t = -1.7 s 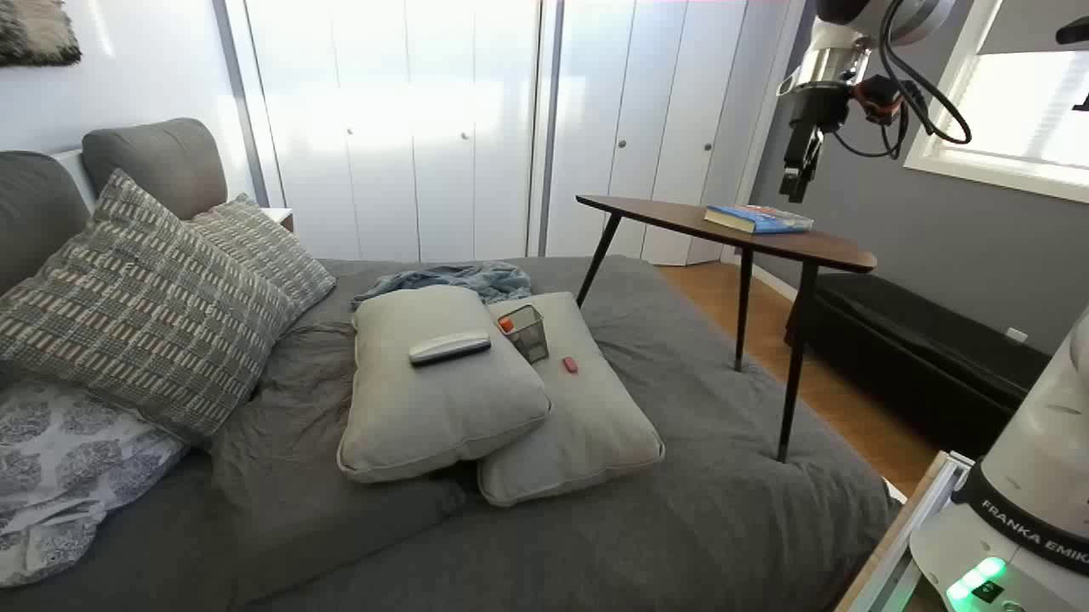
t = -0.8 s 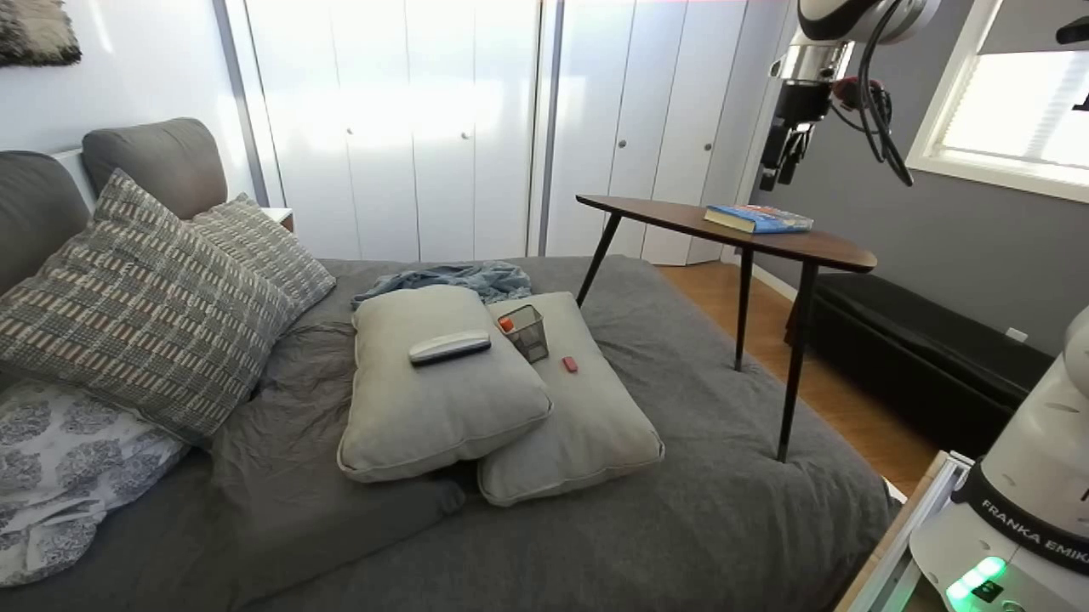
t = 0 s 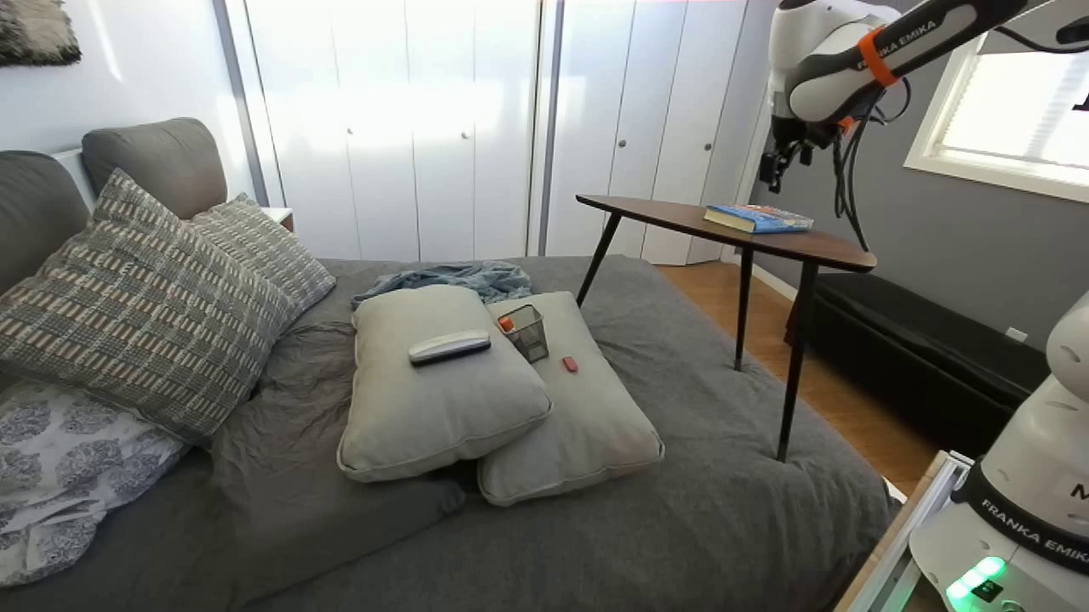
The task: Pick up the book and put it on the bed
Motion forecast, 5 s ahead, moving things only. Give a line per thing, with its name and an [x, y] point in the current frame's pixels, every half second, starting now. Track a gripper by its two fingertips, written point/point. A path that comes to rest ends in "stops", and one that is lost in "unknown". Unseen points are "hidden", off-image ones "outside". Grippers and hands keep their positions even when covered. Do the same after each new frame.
blue book: [759, 219] [759, 219] [759, 219] [759, 219] [759, 219] [759, 219] [759, 219] [759, 219] [759, 219] [742, 218] [716, 217]
gripper: [804, 163]/[775, 189] [807, 157]/[776, 189] [799, 166]/[769, 197] [778, 167]/[750, 199] [758, 187]/[739, 211] [750, 197]/[737, 217] [749, 213]/[747, 216] [755, 208]/[746, 224] [752, 216]/[751, 218] [736, 214]/[735, 215] [700, 215]/[699, 216]

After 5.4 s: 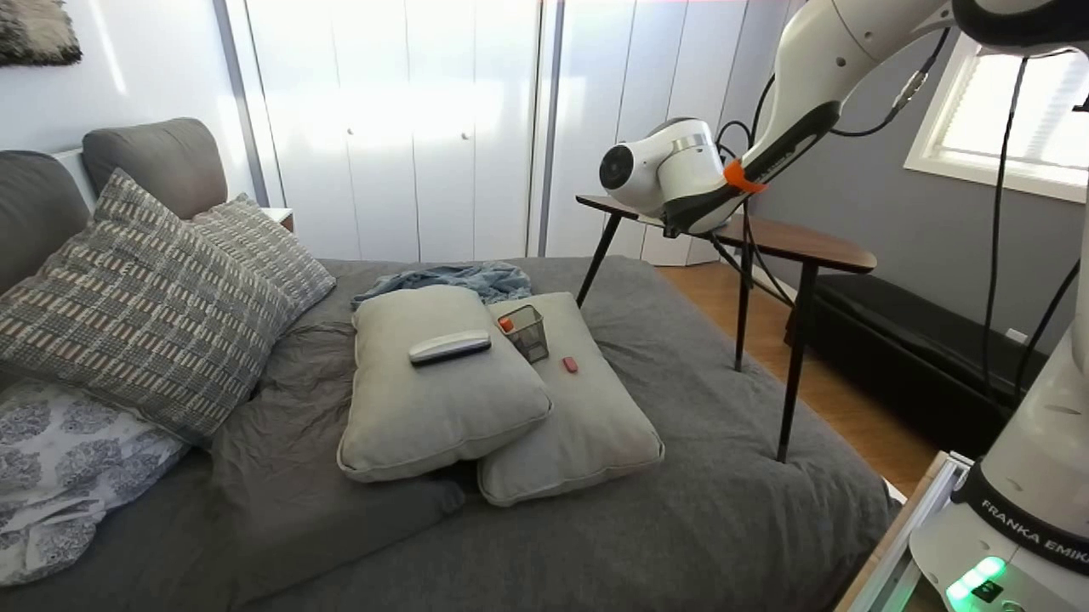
blue book: [696, 216] [687, 216] hidden hidden hidden hidden [638, 184] [626, 199] [664, 250] [671, 316] [678, 340]
gripper: [690, 214]/[690, 216] [683, 196]/[677, 218] [671, 194]/[664, 232] [677, 197]/[668, 233] [682, 204]/[677, 224] [670, 191]/[665, 205] [643, 176]/[637, 191] [636, 185]/[629, 199] [686, 242]/[679, 251] [686, 295]/[680, 304] [691, 323]/[683, 330]

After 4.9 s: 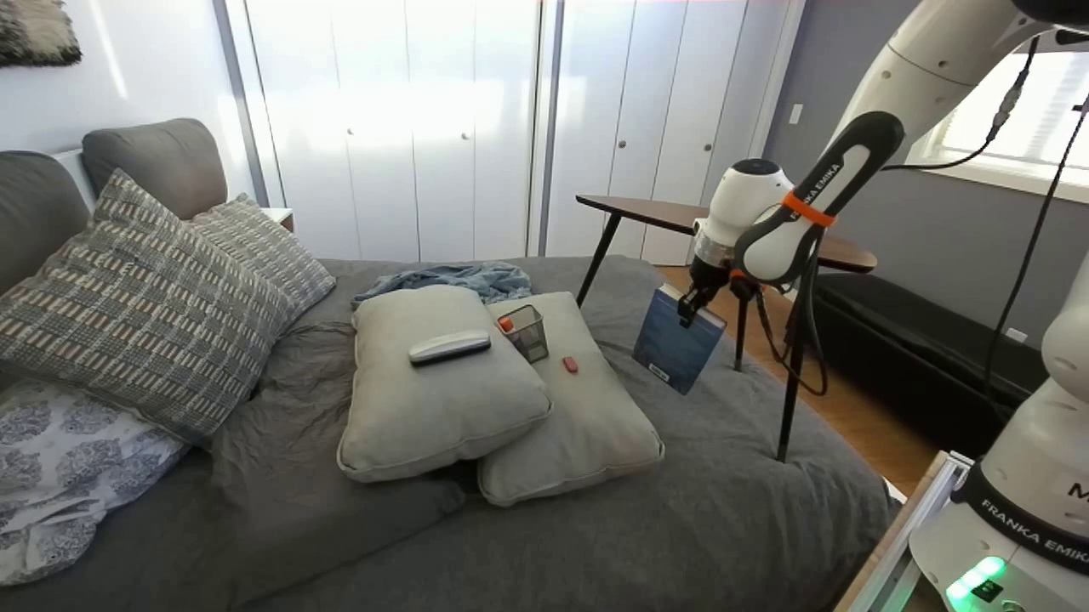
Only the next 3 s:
blue book: [679, 338] [674, 351] [655, 365] [639, 357] [630, 348] [617, 343] [604, 337]
gripper: [692, 318]/[683, 325] [686, 325]/[674, 330] [663, 337]/[650, 341] [647, 329]/[634, 333] [637, 327]/[625, 331] [631, 336]/[618, 339] [631, 322]/[605, 331]

